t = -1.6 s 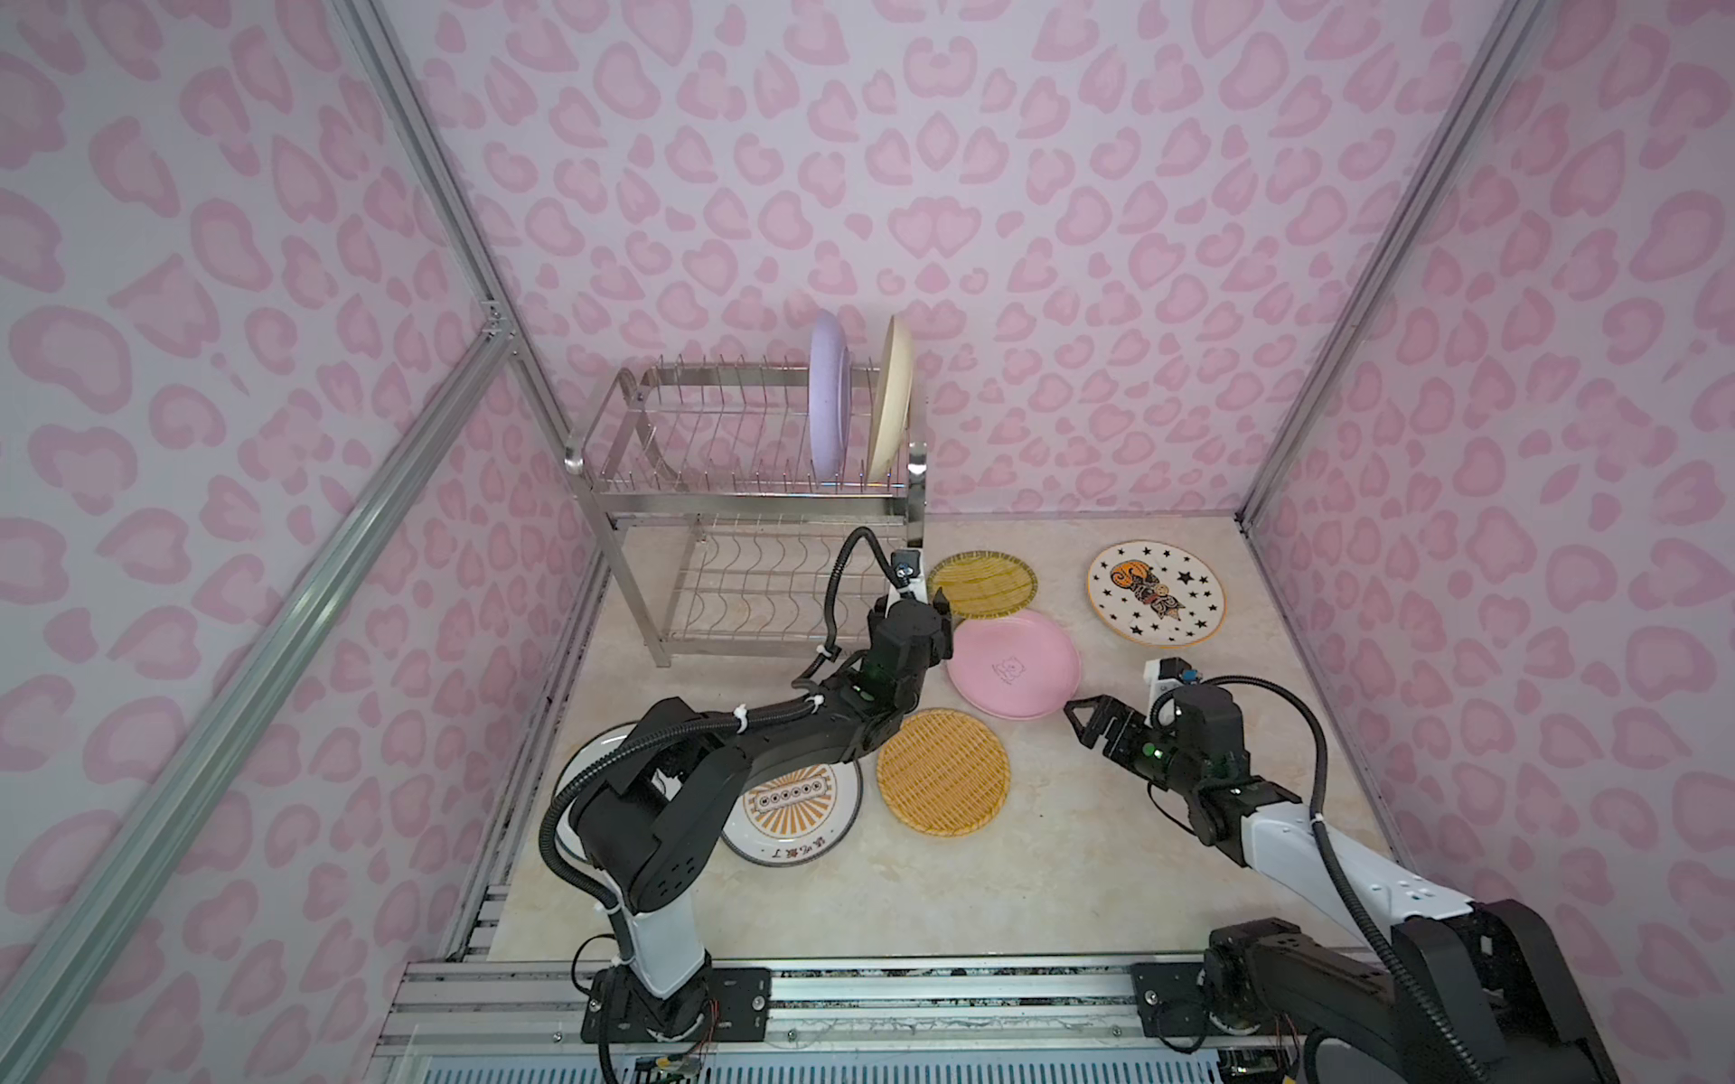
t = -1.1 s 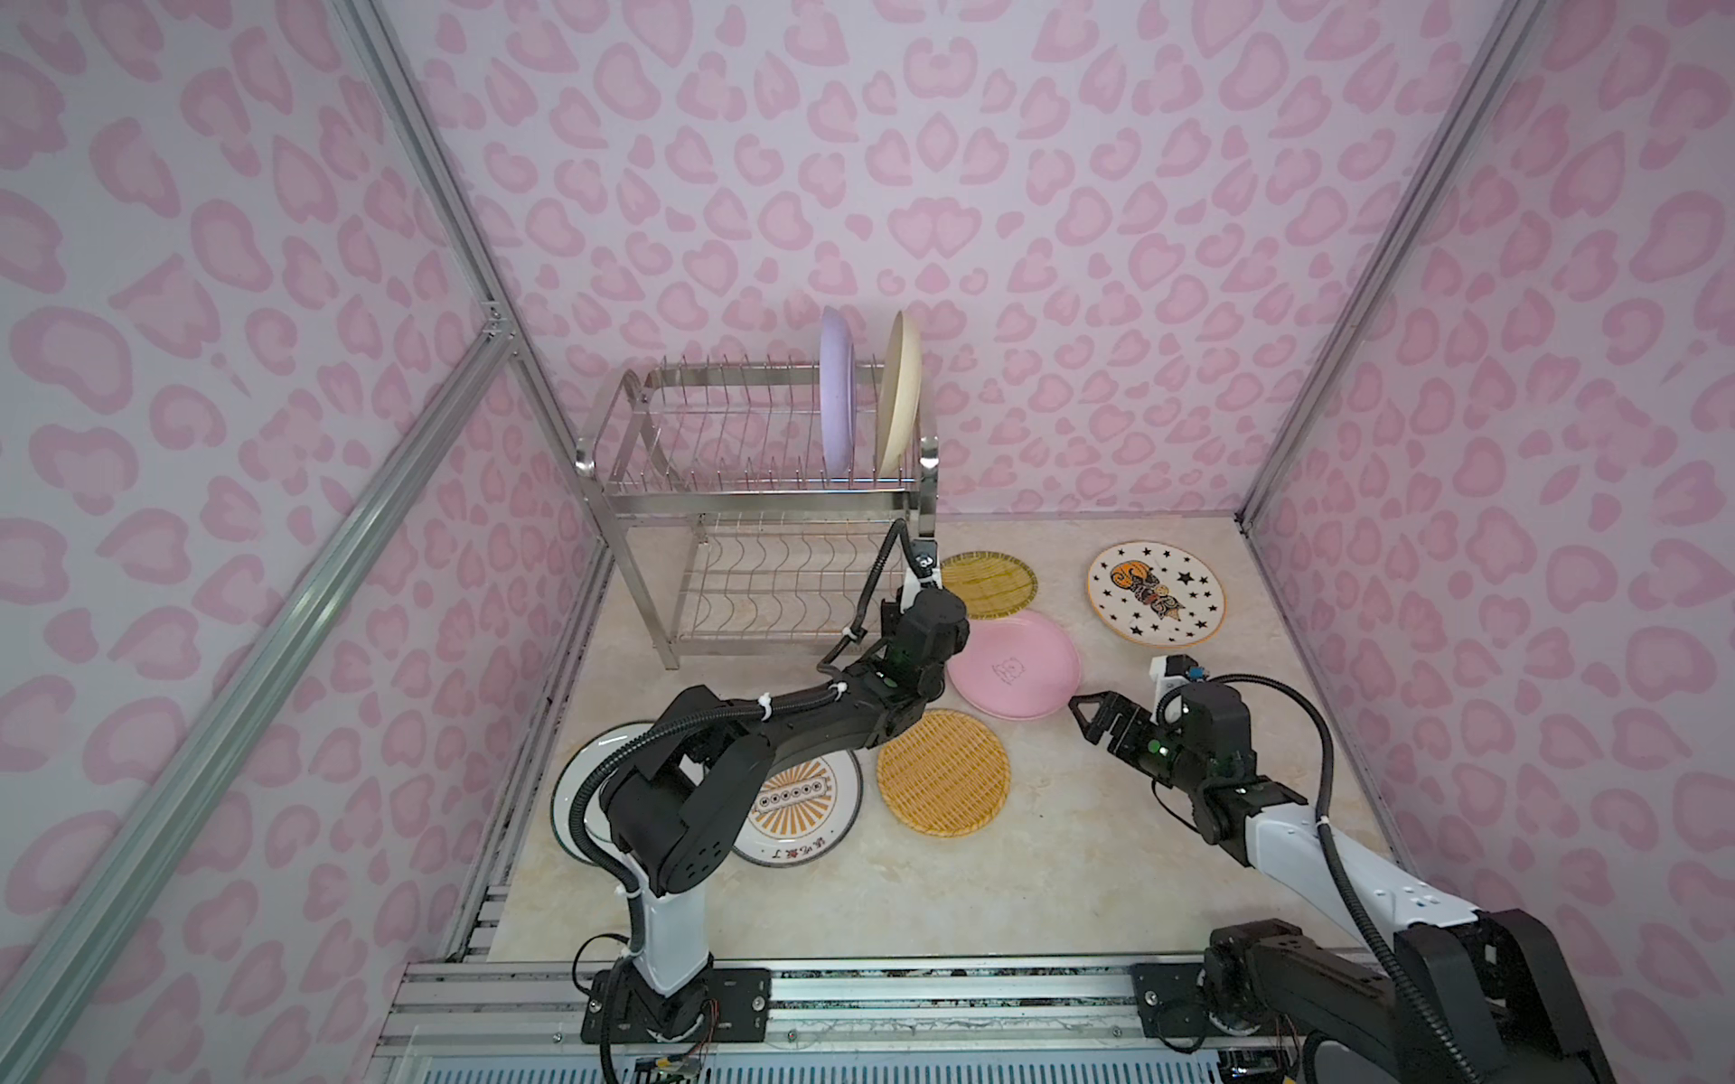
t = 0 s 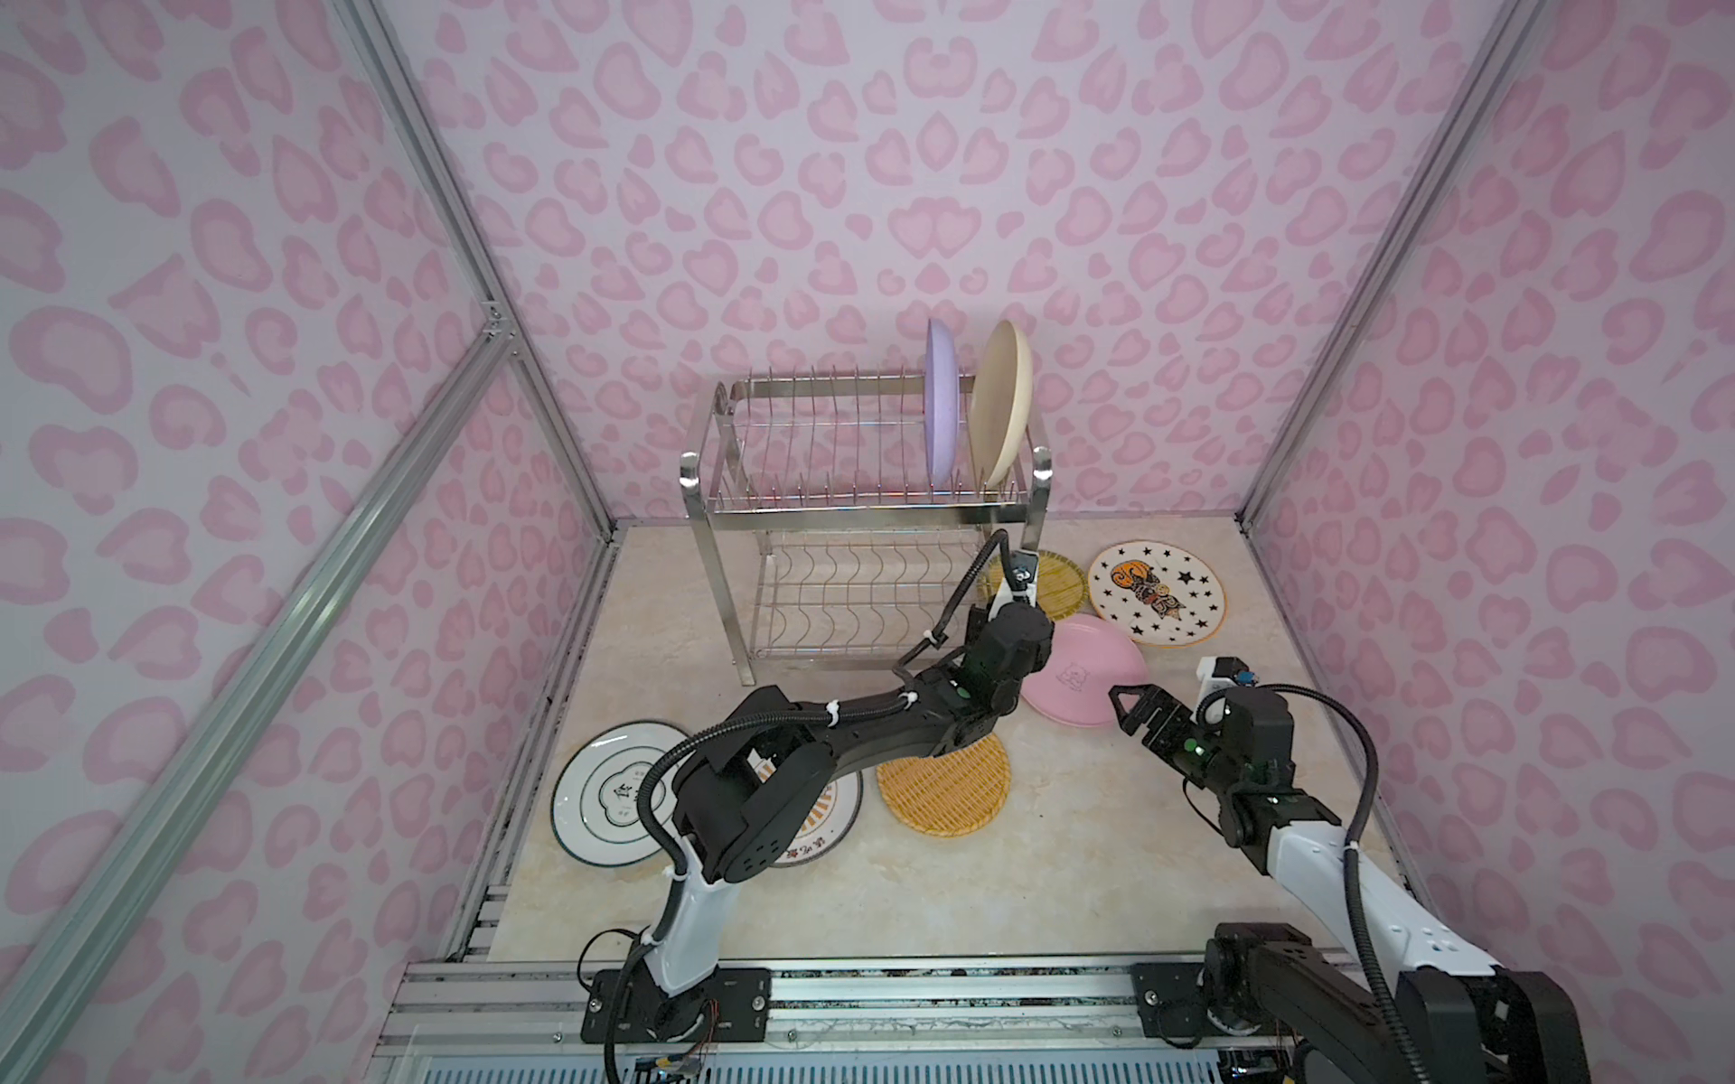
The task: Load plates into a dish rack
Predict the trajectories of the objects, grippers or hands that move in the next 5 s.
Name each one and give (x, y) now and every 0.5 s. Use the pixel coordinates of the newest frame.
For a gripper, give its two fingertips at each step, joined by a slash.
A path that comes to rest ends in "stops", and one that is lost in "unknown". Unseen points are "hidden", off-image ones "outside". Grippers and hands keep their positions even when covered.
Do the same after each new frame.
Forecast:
metal dish rack: (867, 520) (890, 525) stops
purple plate: (941, 406) (966, 412) (981, 415) stops
beige plate: (1000, 404) (1026, 412) (1041, 417) stops
pink plate: (1079, 667) (1098, 680) (1109, 688) (1109, 688) (1111, 686) (1124, 677) (1166, 668) (1191, 643) (1186, 619) (1177, 612) (1172, 612)
robot's left gripper: (1017, 588)/(1033, 592) (1048, 604)/(1065, 609) (1029, 573)/(1091, 589) (962, 598)/(1037, 618) (882, 644)/(954, 657) (834, 654)/(910, 662) (851, 661)/(923, 666) (897, 669)/(963, 673) (989, 637)/(1043, 635) (1124, 587)/(1165, 560) (1169, 579)/(1202, 553)
robot's right gripper: (1112, 691)/(1154, 723) (1140, 691)/(1179, 732) (1161, 713)/(1199, 758) (1149, 712)/(1174, 743) (1146, 721)/(1154, 731) (1167, 719)/(1169, 722) (1218, 712)/(1221, 714) (1249, 683)/(1252, 685) (1269, 659)/(1274, 660) (1244, 641)/(1249, 642) (1224, 641)/(1229, 641)

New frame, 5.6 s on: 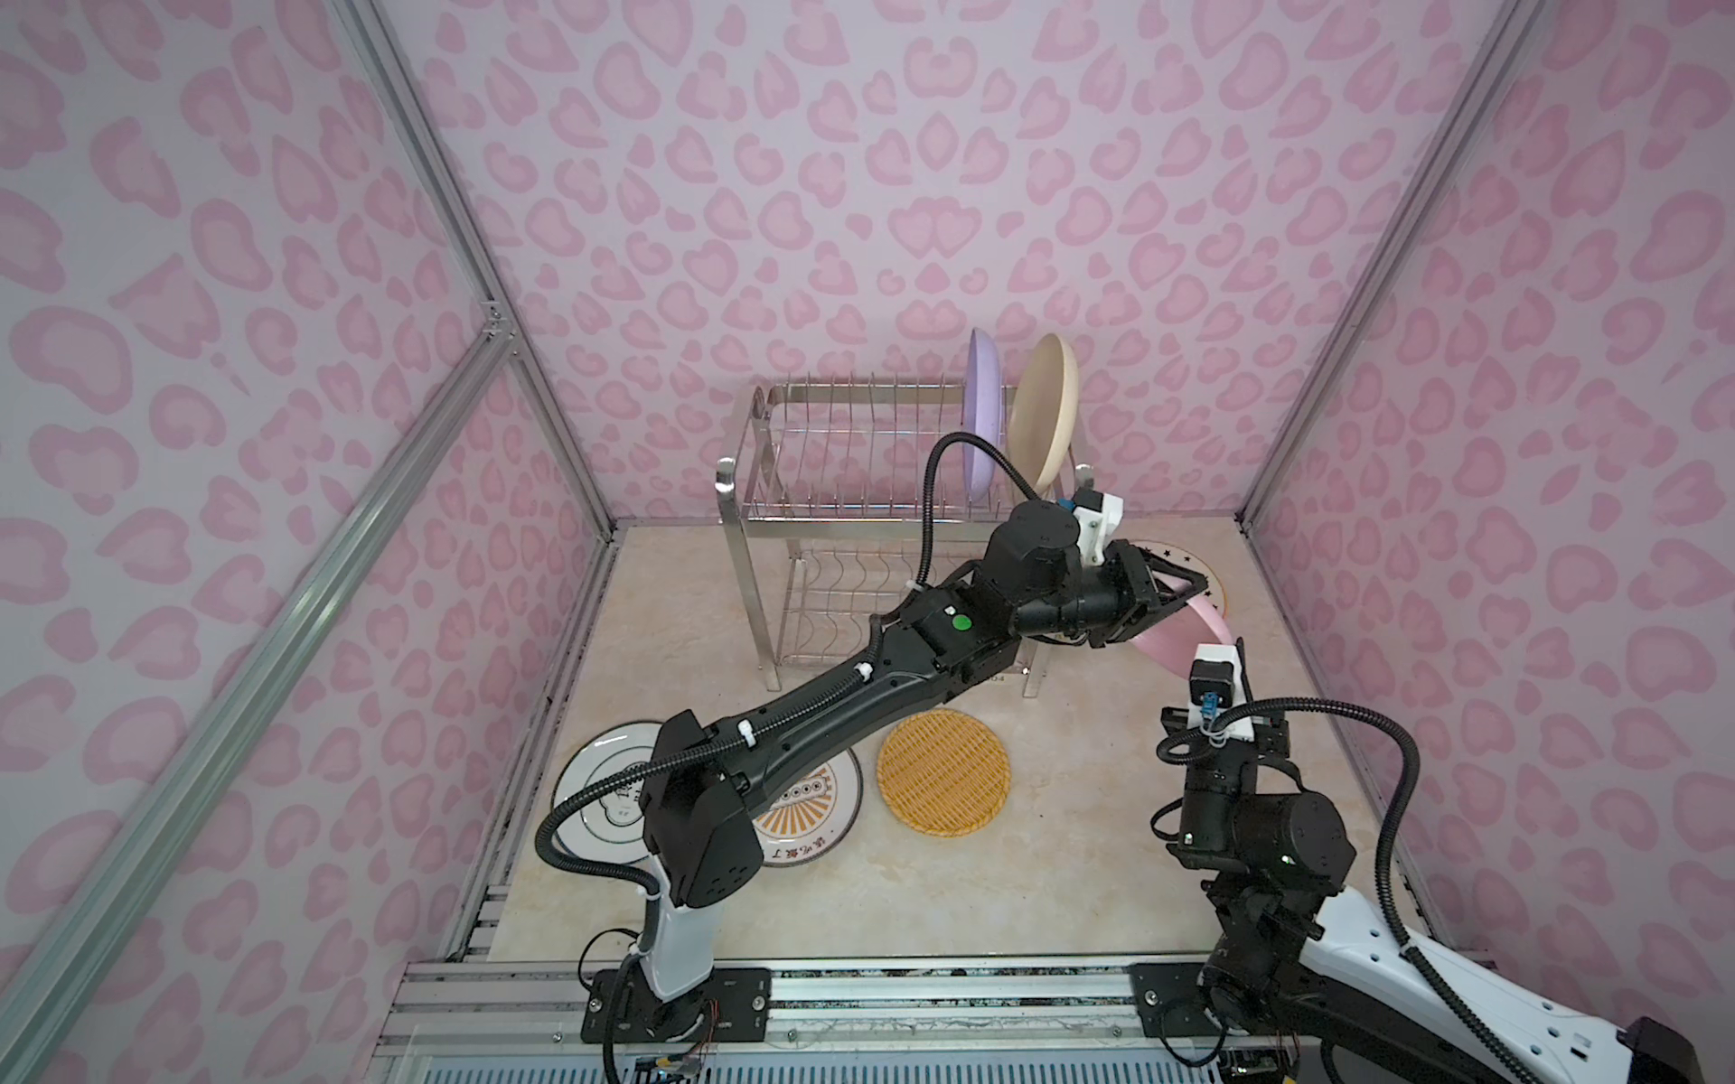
pink plate: (1171, 612) (1177, 599) (1179, 588) (1174, 618) (1063, 609) (945, 516) (900, 401) (924, 404) (933, 406) stops
robot's left gripper: (1195, 591)/(1207, 580) (1201, 589)/(1205, 586) (1208, 576)/(1212, 574) (1204, 648)/(1208, 648) (1083, 690)/(1086, 694) (962, 588)/(965, 593) (919, 468)/(922, 471) (928, 486)/(930, 490) (935, 471)/(937, 475) stops
robot's right gripper: (1228, 641)/(1234, 642) (1222, 643)/(1261, 646) (1241, 659)/(1349, 673) (1235, 643)/(1334, 657) (1202, 649)/(1299, 658) (1115, 670)/(1183, 674) (1085, 696)/(1141, 696) (1075, 709)/(1127, 712) stops

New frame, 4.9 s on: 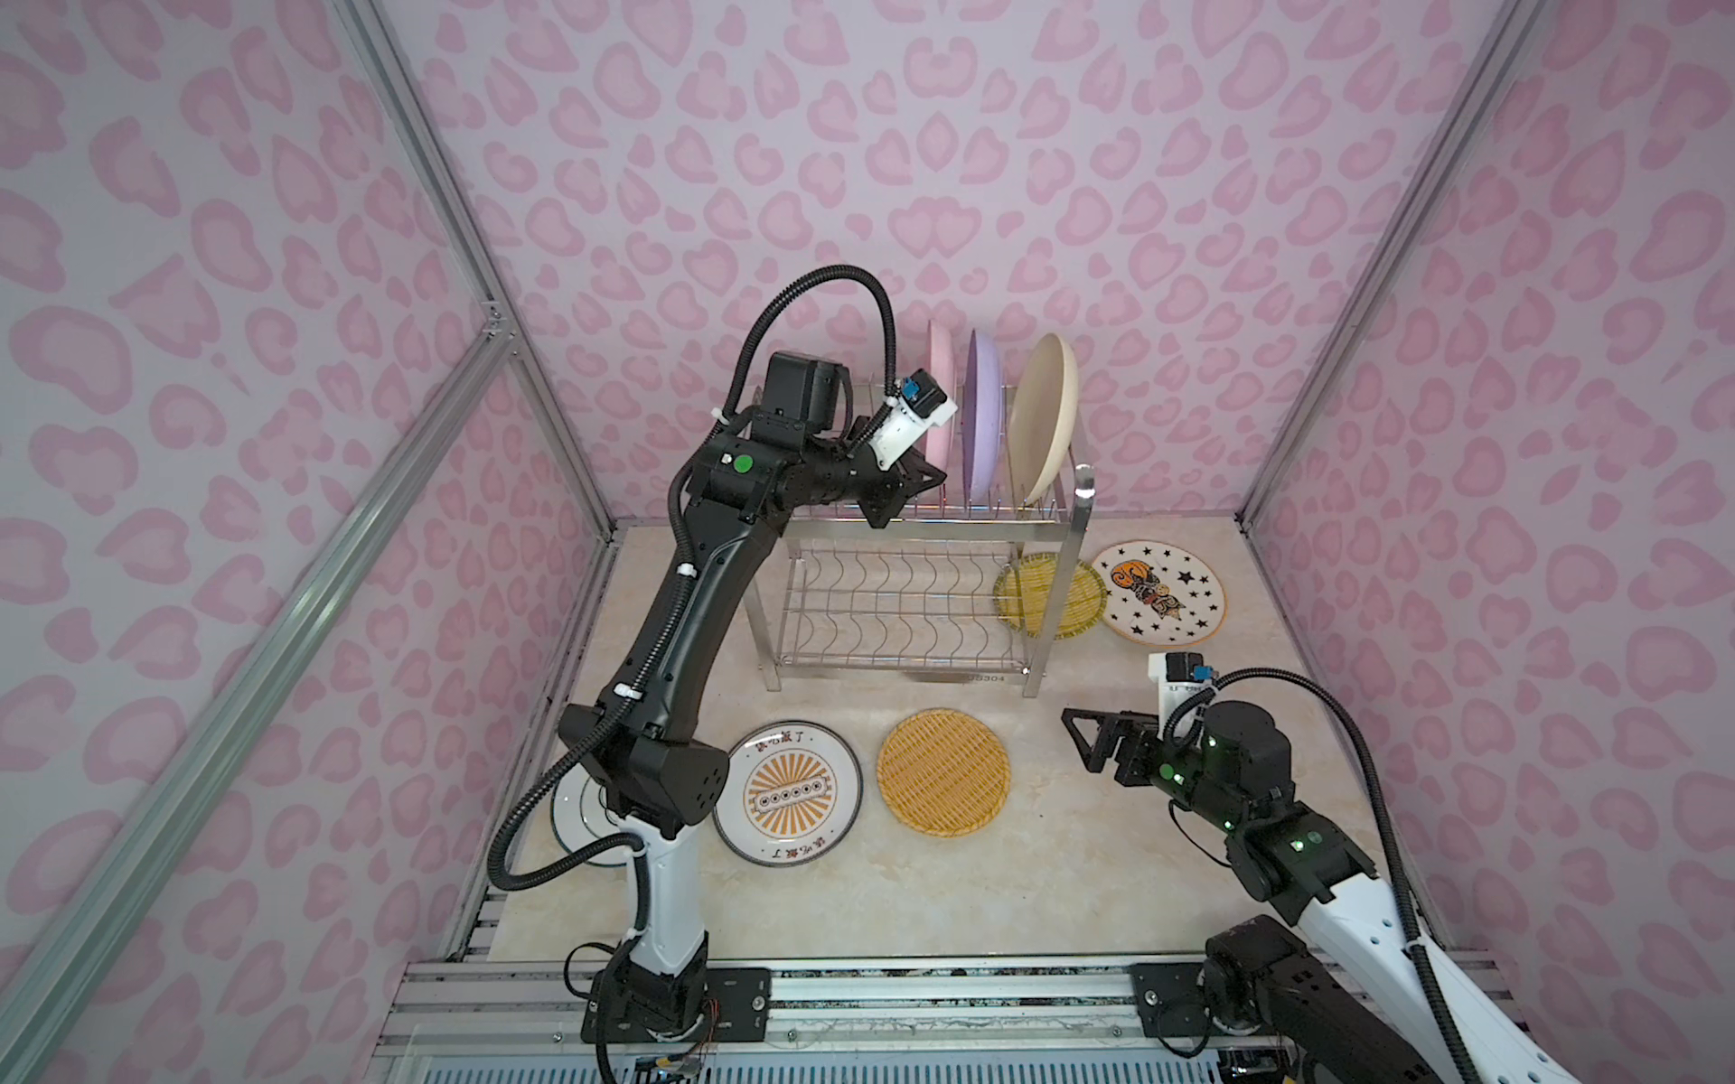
yellow-green woven plate: (1049, 593) (1049, 593) (1049, 593) (1049, 593) (1049, 593) (1049, 593) (1049, 592) (1049, 591) (1054, 591) (1087, 577) (1138, 584)
robot's left gripper: (941, 474)/(943, 478) (934, 461)/(947, 480) (921, 456)/(953, 501) (878, 410)/(937, 467) (825, 536)/(885, 543) (881, 686)/(926, 705) (912, 708)/(956, 727) (926, 714)/(971, 731) (941, 719)/(982, 738) (937, 711)/(978, 733) (934, 701)/(976, 722)
robot's right gripper: (1065, 714)/(1117, 717) (1068, 712)/(1121, 715) (1073, 714)/(1126, 717) (1111, 674)/(1162, 685) (1139, 651)/(1179, 685) (1109, 631)/(1142, 663) (1076, 612)/(1096, 638) (1077, 607)/(1082, 616) (1083, 604)/(1084, 607) (1114, 593)/(1115, 596) (1154, 597)/(1155, 600)

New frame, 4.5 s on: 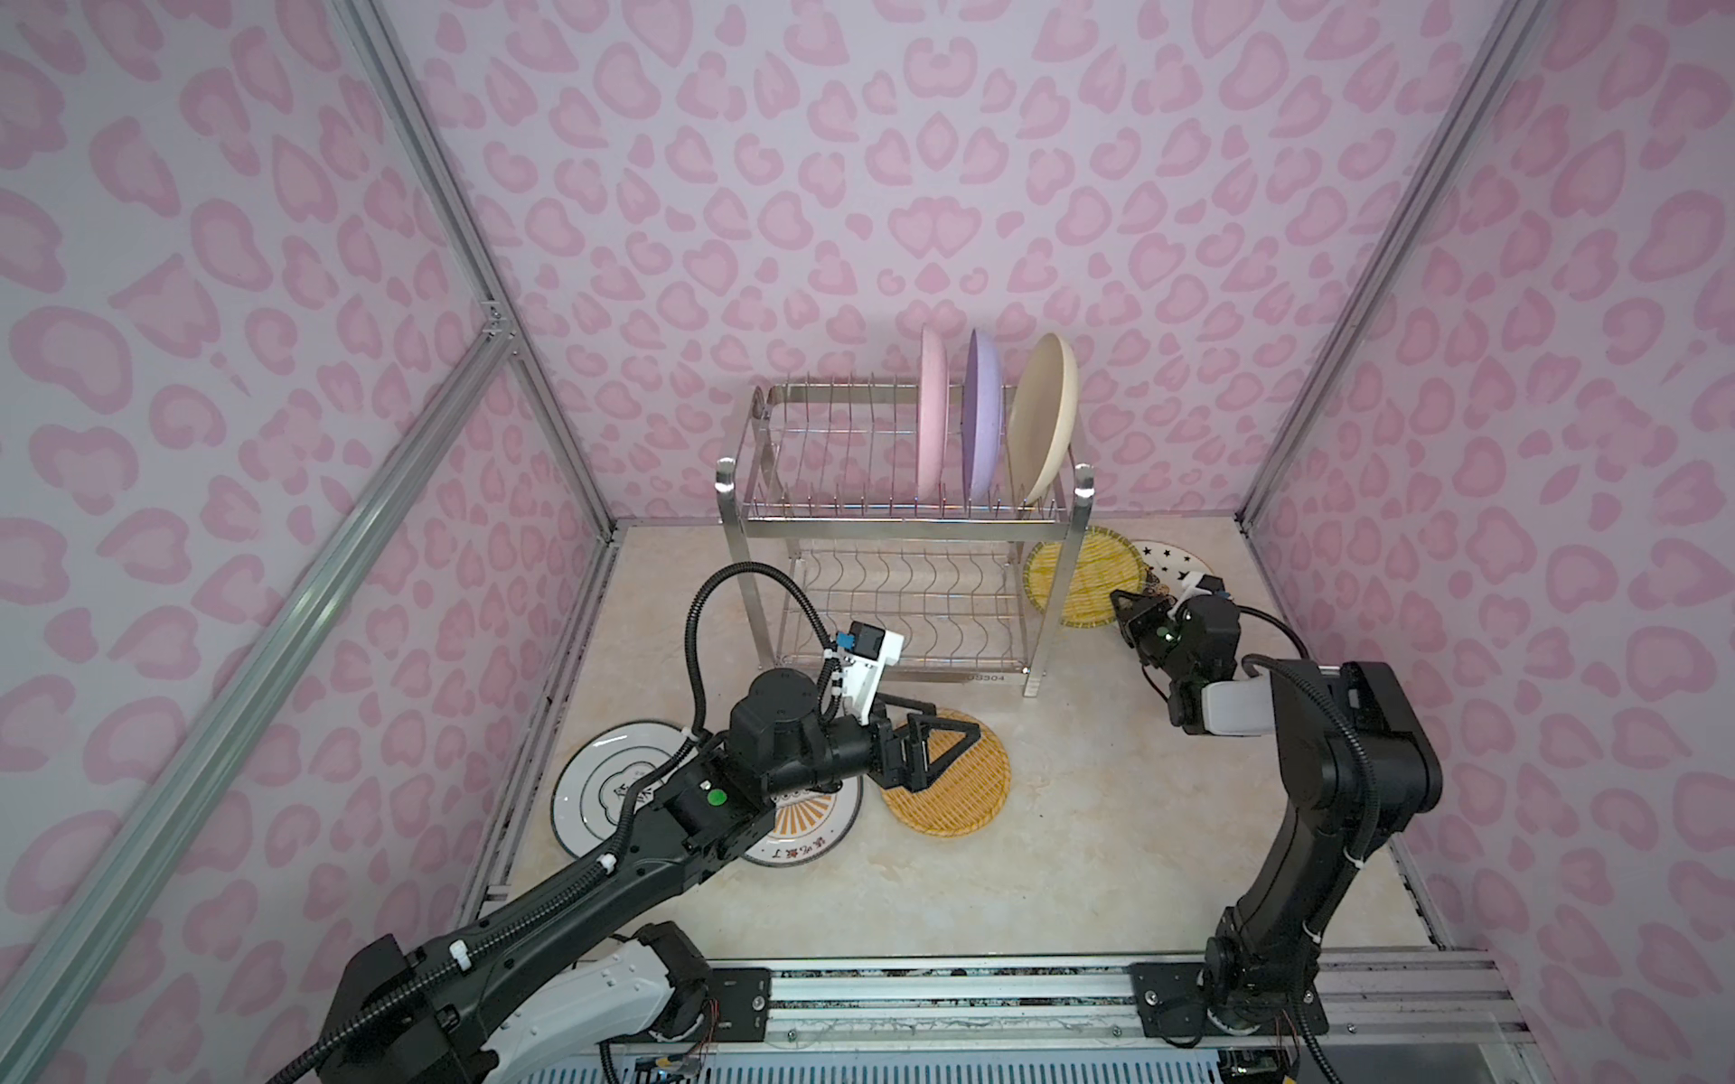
yellow-green woven plate: (1087, 577) (1138, 584) (1190, 596) (1220, 611) (1196, 623) (1150, 647) (1137, 659) (1135, 662) (1145, 655) (1129, 661) (1081, 673)
robot's left gripper: (937, 711)/(978, 733) (934, 701)/(976, 722) (933, 698)/(975, 718) (939, 686)/(980, 701) (985, 650)/(1028, 657) (1086, 639)/(1133, 625) (1118, 635)/(1155, 615) (1128, 640)/(1140, 630) (1136, 642)/(1140, 638) (1118, 647)/(1123, 644) (1078, 688)/(1083, 687)
robot's right gripper: (1114, 593)/(1115, 596) (1154, 597)/(1155, 600) (1224, 615)/(1226, 618) (1263, 641)/(1268, 643) (1221, 649)/(1227, 650) (1186, 670)/(1192, 668) (1162, 683)/(1168, 681) (1162, 688)/(1168, 686) (1155, 699)/(1190, 687) (1152, 704)/(1254, 679) (1178, 660)/(1280, 658)

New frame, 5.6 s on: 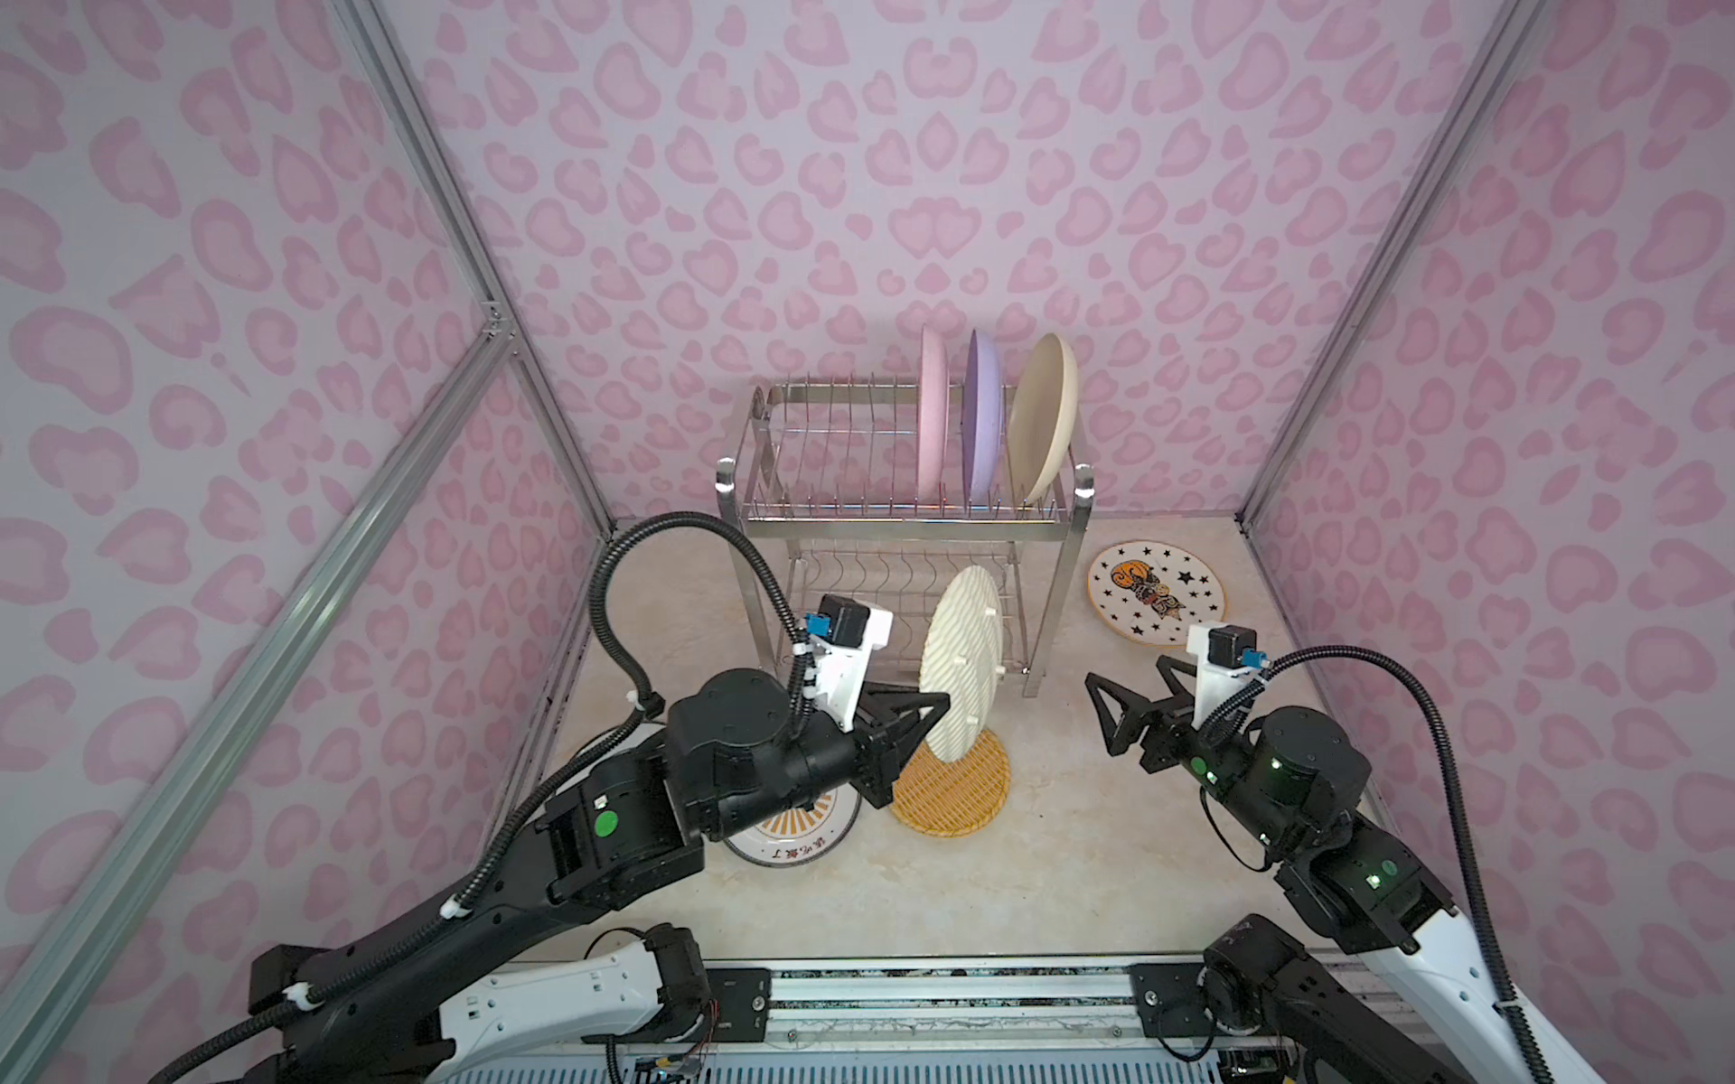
yellow-green woven plate: (960, 664) (903, 537) (862, 423) (868, 370) (885, 395) (892, 410) (901, 421) (905, 425) (913, 431) stops
robot's left gripper: (943, 695)/(948, 698) (870, 591)/(877, 594) (853, 456)/(860, 458) (866, 391)/(872, 392) (881, 413)/(887, 414) (894, 427)/(900, 427) (906, 439)/(912, 440) (903, 439)/(923, 442) (889, 425)/(911, 428) (871, 445)/(914, 449) (864, 459)/(906, 466)
robot's right gripper: (1090, 676)/(1157, 660) (1053, 714)/(1106, 695) (1050, 726)/(1101, 712) (1050, 735)/(1098, 724) (1048, 735)/(1096, 726) (1048, 735)/(1095, 729) (1047, 735)/(1094, 729) (1046, 732)/(1093, 726) (1051, 732)/(1097, 725) (1061, 724)/(1113, 721) (1063, 708)/(1117, 712)

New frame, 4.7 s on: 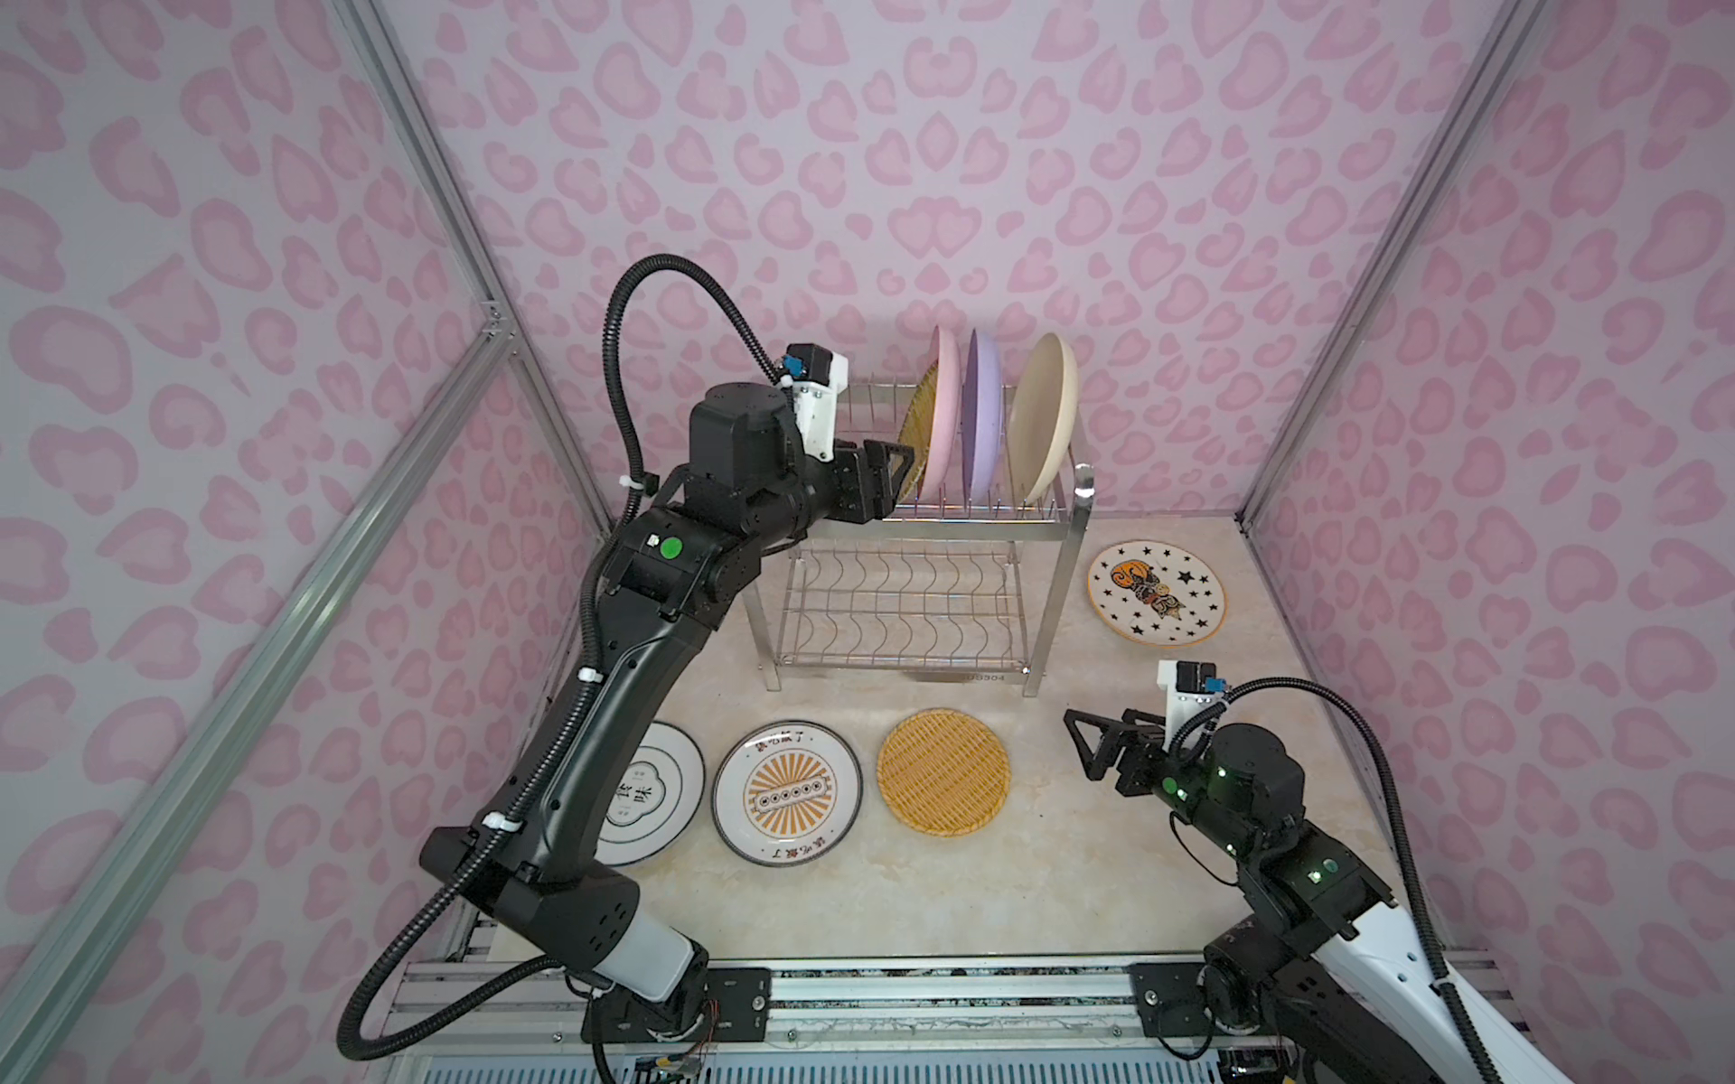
yellow-green woven plate: (916, 434) (916, 434) (915, 432) (915, 431) (911, 428) (904, 425) (898, 423) (891, 411) (871, 384) (875, 398) (884, 419)
robot's left gripper: (858, 448)/(912, 454) (875, 472)/(916, 482) (895, 468)/(928, 477) (890, 469)/(925, 479) (895, 469)/(921, 476) (896, 463)/(914, 467) (906, 459)/(912, 460) (911, 462)/(918, 463) (871, 433)/(878, 434) (885, 441)/(892, 443) (888, 459)/(894, 460)

